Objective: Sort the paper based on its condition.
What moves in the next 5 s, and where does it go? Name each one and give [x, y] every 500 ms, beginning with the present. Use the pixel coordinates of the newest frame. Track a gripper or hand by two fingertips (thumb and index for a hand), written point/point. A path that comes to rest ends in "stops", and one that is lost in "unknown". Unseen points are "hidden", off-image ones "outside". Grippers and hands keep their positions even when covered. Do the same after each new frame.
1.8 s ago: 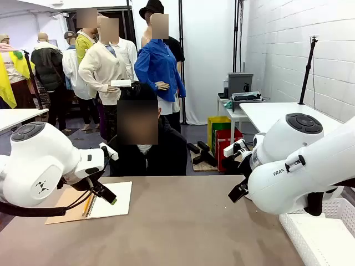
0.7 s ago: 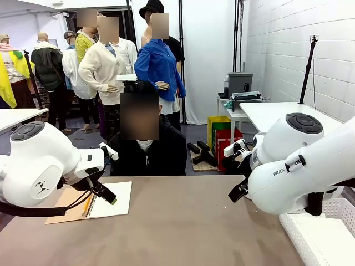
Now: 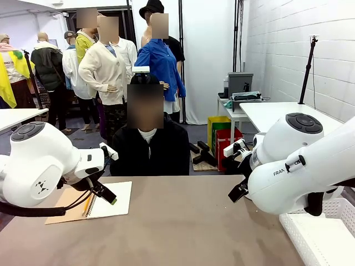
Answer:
orange pencil: [87, 203] [87, 203] [87, 203] [87, 203] [97, 179] [97, 181] [97, 183] [97, 186] stops
hand on the left: outside outside [119, 150]/[124, 156] [89, 204]/[84, 211] [105, 175]/[101, 182] [104, 180]/[102, 185] [103, 184]/[102, 189] [102, 188]/[102, 193] stops
hand on the right: outside outside [168, 175]/[163, 177] [135, 183]/[130, 191] stops
robot's left gripper: [116, 204]/[99, 192] [116, 204]/[99, 192] [117, 205]/[99, 196] [116, 204]/[98, 196] [116, 205]/[98, 197] [115, 207]/[99, 200] [101, 194]/[89, 188] [78, 164]/[65, 156] [62, 147]/[47, 138] [64, 149]/[50, 140] [65, 139]/[54, 130]
robot's right gripper: [251, 188]/[232, 201] [252, 187]/[233, 200] [256, 173]/[239, 189] [258, 173]/[242, 190] [258, 173]/[242, 190] [242, 182]/[226, 199] [225, 169]/[210, 183] [224, 141]/[209, 155] [224, 125]/[209, 139] [224, 125]/[208, 139] [215, 119]/[197, 127]

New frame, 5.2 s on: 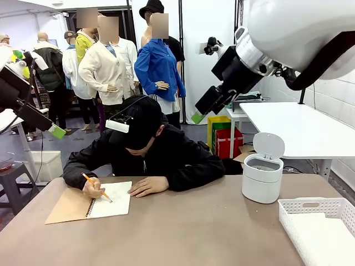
orange pencil: [98, 187] [98, 187] [97, 186] [97, 187] [97, 187] [97, 187] [80, 190] [77, 191] [76, 195] [78, 202] [82, 201]
hand on the left: [104, 190]/[102, 194] [104, 190]/[102, 194] [103, 188]/[101, 193] [103, 188]/[101, 193] [103, 189]/[101, 194] [103, 190]/[101, 194] [85, 191]/[81, 196] [79, 192]/[78, 197] [80, 198]/[72, 207] [83, 205]/[71, 217] [86, 207]/[76, 218]
hand on the right: [134, 185]/[128, 192] [134, 185]/[128, 192] [134, 185]/[128, 192] [134, 185]/[128, 192] [134, 185]/[128, 192] [134, 185]/[128, 192] [134, 185]/[128, 192] [134, 185]/[128, 192] [128, 189]/[126, 196] [106, 201]/[106, 213] [101, 206]/[102, 217]
robot's left gripper: [64, 136]/[54, 127] [61, 131]/[51, 122] [61, 131]/[51, 121] [60, 128]/[48, 121] stops
robot's right gripper: [213, 113]/[195, 121] [219, 105]/[200, 112] [219, 105]/[200, 112] [220, 107]/[200, 113] [222, 110]/[200, 116] stops

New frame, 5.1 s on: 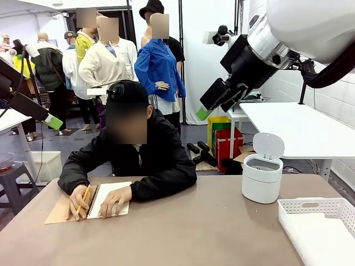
white notebook sheet: [110, 199] [111, 198] [111, 197] [112, 194] [120, 186] [128, 177] [130, 176] [130, 177] [132, 177] [141, 162] [138, 161]
orange pencil: [83, 201] [82, 201] [79, 202] [79, 201] [86, 193] [92, 185] [89, 178] [88, 173] [112, 173] [135, 162] [130, 162]
hand on the left: [87, 207]/[78, 218] [87, 207]/[77, 218] [85, 206]/[77, 217] [86, 203]/[79, 215] [95, 191]/[88, 207] [105, 179]/[98, 198] [100, 174]/[98, 186] [99, 170]/[100, 177] [121, 161]/[119, 173] [140, 155]/[146, 163] [134, 154]/[143, 157]
hand on the right: [101, 206]/[103, 217] [101, 202]/[99, 208] [111, 192]/[115, 203] [122, 183]/[129, 198] [133, 180]/[134, 190] [145, 176]/[139, 182] [146, 178]/[141, 182] [144, 180]/[144, 183] [141, 175]/[144, 181] [144, 155]/[135, 158] [145, 154]/[136, 149]

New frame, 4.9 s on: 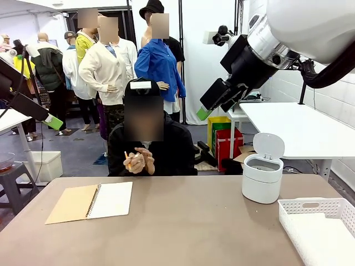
white notebook sheet: [137, 161] [144, 162] [153, 158] [183, 162] [219, 194] [219, 205] stops
orange pencil: [128, 162] [137, 160] [142, 159] [121, 160] [110, 163] [110, 163] [110, 164] [106, 164] [104, 169] [106, 186] [107, 187]
hand on the left: [133, 154]/[141, 157] [139, 155]/[148, 158] [138, 150]/[148, 157] [125, 150]/[117, 162] [115, 157]/[105, 164] [116, 158]/[106, 164] [116, 160]/[106, 166] [112, 166]/[107, 172] [109, 174]/[108, 181] [110, 189]/[110, 194] [111, 189]/[111, 194]
hand on the right: [145, 154]/[135, 149] [145, 154]/[136, 149] [148, 151]/[146, 154] [173, 161]/[177, 163] [208, 197]/[215, 196] [200, 201]/[207, 203] [175, 188]/[177, 191] [151, 187]/[150, 192] [132, 186]/[128, 192] stops
robot's right gripper: [222, 111]/[200, 117] [222, 111]/[200, 117] [222, 111]/[200, 117] [222, 111]/[200, 117] [222, 111]/[200, 117] [222, 111]/[200, 117] [226, 127]/[205, 133] [231, 154]/[211, 160] [233, 169]/[215, 178] [233, 169]/[214, 179] [231, 179]/[213, 188]

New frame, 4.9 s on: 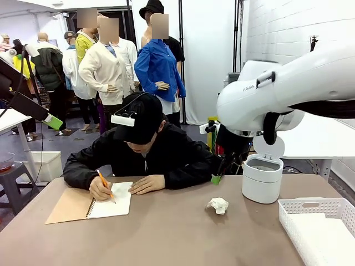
white notebook sheet: [218, 206] [218, 206] [218, 206] [219, 206] [219, 207] [221, 193] [224, 169] [228, 142] [241, 123] [256, 132] [261, 140]
robot's right gripper: [232, 175]/[214, 184] [228, 194]/[211, 202] [224, 201]/[209, 211] [224, 204]/[210, 214] [223, 206]/[211, 214] [221, 205]/[214, 209] [223, 179]/[216, 183] [227, 142]/[220, 146] [242, 121]/[234, 125] [257, 130]/[250, 134] [261, 141]/[254, 145]

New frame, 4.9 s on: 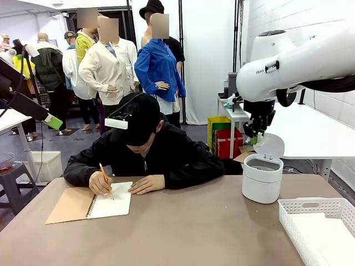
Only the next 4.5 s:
orange pencil: [106, 181] [106, 181] [107, 180] [109, 179] [110, 181] [110, 181] [98, 178] [80, 185] [80, 194] [82, 192]
hand on the left: [111, 185]/[110, 190] [111, 185]/[109, 190] [111, 183]/[111, 188] [114, 182]/[114, 187] [115, 184]/[115, 189] [115, 183]/[115, 188] [103, 179]/[102, 184] [85, 185]/[83, 191] [83, 194]/[81, 202] [85, 191]/[84, 199]
hand on the right: [133, 185]/[129, 191] [133, 185]/[129, 191] [133, 185]/[129, 191] [133, 185]/[129, 191] [133, 185]/[129, 191] [133, 185]/[129, 191] [133, 185]/[129, 191] [130, 190]/[128, 196] [113, 201]/[113, 212] [105, 206]/[104, 216]
robot's right gripper: [260, 139]/[253, 143] [262, 141]/[255, 146] [269, 136]/[254, 146] [269, 135]/[253, 146] [266, 135]/[250, 146] [262, 135]/[245, 146] [232, 128]/[213, 137] [218, 116]/[197, 121] [205, 110]/[184, 115] [202, 109]/[181, 114]

